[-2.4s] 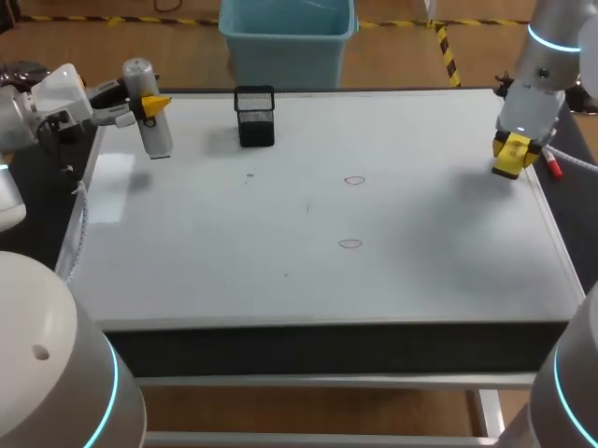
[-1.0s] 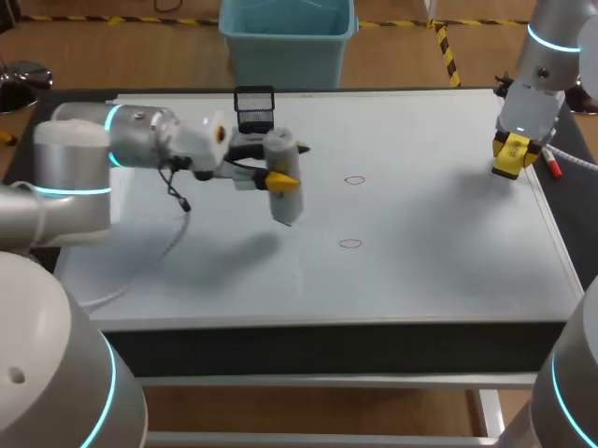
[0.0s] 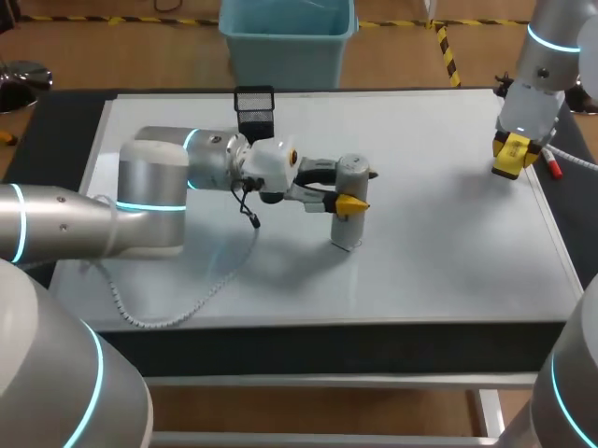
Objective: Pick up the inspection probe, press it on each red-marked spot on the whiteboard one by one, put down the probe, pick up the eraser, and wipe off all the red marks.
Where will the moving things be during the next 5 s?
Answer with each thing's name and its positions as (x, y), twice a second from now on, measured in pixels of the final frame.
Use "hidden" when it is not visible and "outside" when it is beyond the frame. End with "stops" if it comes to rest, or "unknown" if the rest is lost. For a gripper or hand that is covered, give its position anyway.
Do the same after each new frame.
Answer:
grey cylindrical inspection probe: (350, 203) (353, 204) (355, 205) (356, 205) (355, 200) (353, 196) (306, 178) (248, 156) (197, 136) (180, 130) (176, 129)
robot's left gripper: (366, 186) (369, 187) (373, 189) (373, 190) (374, 191) (373, 185) (318, 146) (247, 122) (207, 115) (189, 107) (183, 107)

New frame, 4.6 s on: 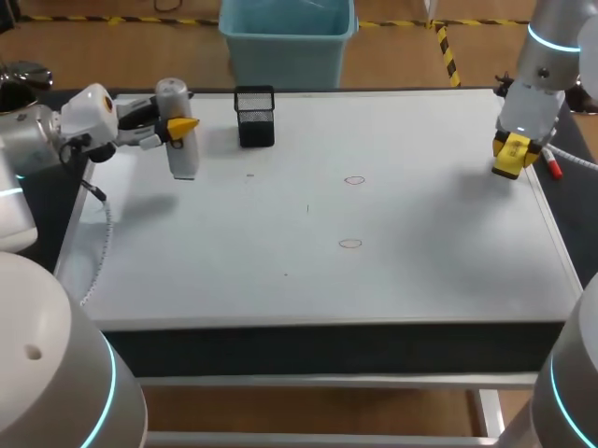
yellow whiteboard eraser: (512, 155) (507, 154) (473, 176) (417, 210) (377, 229) (366, 233) (355, 237) (352, 239) (364, 237) (384, 233) (418, 219)
robot's right gripper: (513, 158) (513, 158) (479, 176) (415, 213) (366, 235) (348, 240) (346, 242) (351, 243) (365, 241) (385, 237) (413, 223)

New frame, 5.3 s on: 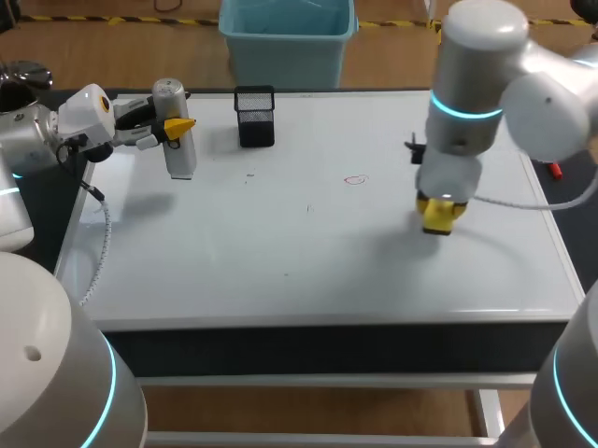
grey cylindrical inspection probe: (175, 129) (175, 129) (177, 130) (180, 131) (194, 133) (254, 143) (313, 152) (346, 147) (359, 142) (366, 137) (367, 137)
yellow whiteboard eraser: (440, 209) (490, 202) (508, 202) (518, 203) (526, 203) stops
robot's left gripper: (183, 107) (183, 107) (183, 107) (183, 107) (198, 114) (273, 136) (331, 135) (361, 128) (371, 119) (379, 115) (379, 118)
robot's right gripper: (439, 212) (490, 203) (521, 203) stops

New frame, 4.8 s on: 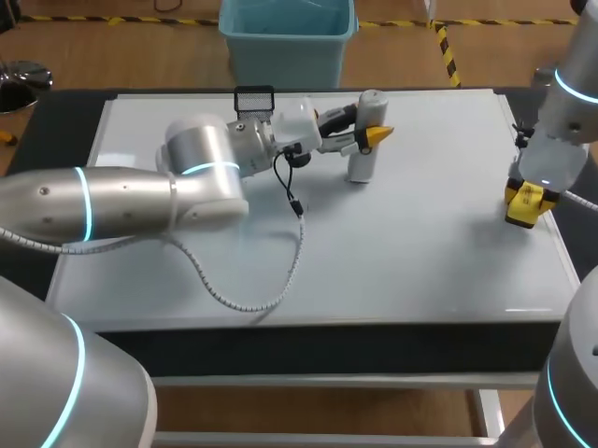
grey cylindrical inspection probe: (367, 136) (366, 138) (363, 141) (362, 141) (363, 140) (333, 131) (285, 135) (234, 155) (213, 160) stops
yellow whiteboard eraser: (526, 203) (526, 203) (526, 203) (526, 203) (526, 203) (526, 203) (526, 203) (526, 203) (526, 203) (523, 203) (468, 185)
robot's left gripper: (379, 116) (378, 119) (376, 124) (374, 125) (377, 122) (353, 107) (295, 114) (239, 135) (220, 139) stops
robot's right gripper: (525, 204) (526, 204) (525, 204) (525, 204) (525, 204) (525, 204) (525, 204) (525, 204) (525, 204) (525, 204) (467, 186)

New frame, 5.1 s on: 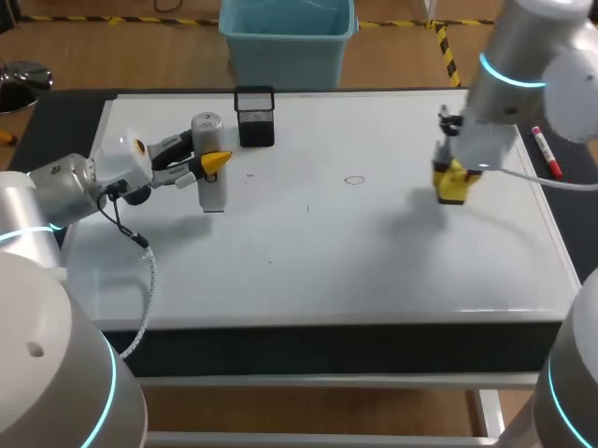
yellow whiteboard eraser: (455, 180) (392, 170) (356, 172) (354, 173) (358, 173) (380, 173) (390, 162) (394, 158) (395, 153) (395, 146) (391, 134)
robot's right gripper: (452, 182) (388, 169) (352, 173) (344, 176) (355, 175) (383, 175) (389, 164) (394, 158) (394, 158) (395, 145) (394, 131)

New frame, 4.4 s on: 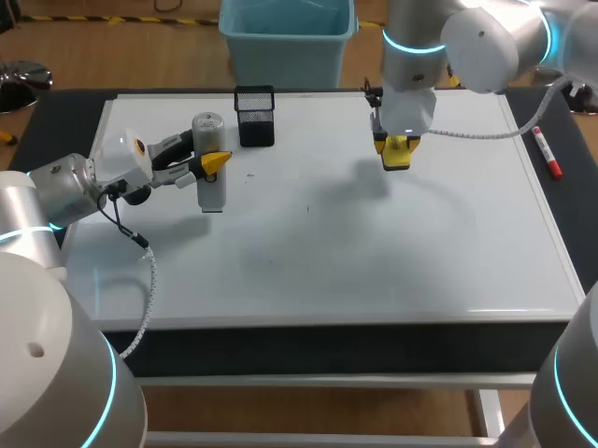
yellow whiteboard eraser: (396, 148) (392, 137) (387, 125) (372, 116) (365, 109) (360, 107) (357, 107) stops
robot's right gripper: (396, 149) (395, 133) (387, 126) (372, 117) (364, 109) (361, 109) (358, 109) (357, 103) (372, 87) (404, 79) (418, 70)

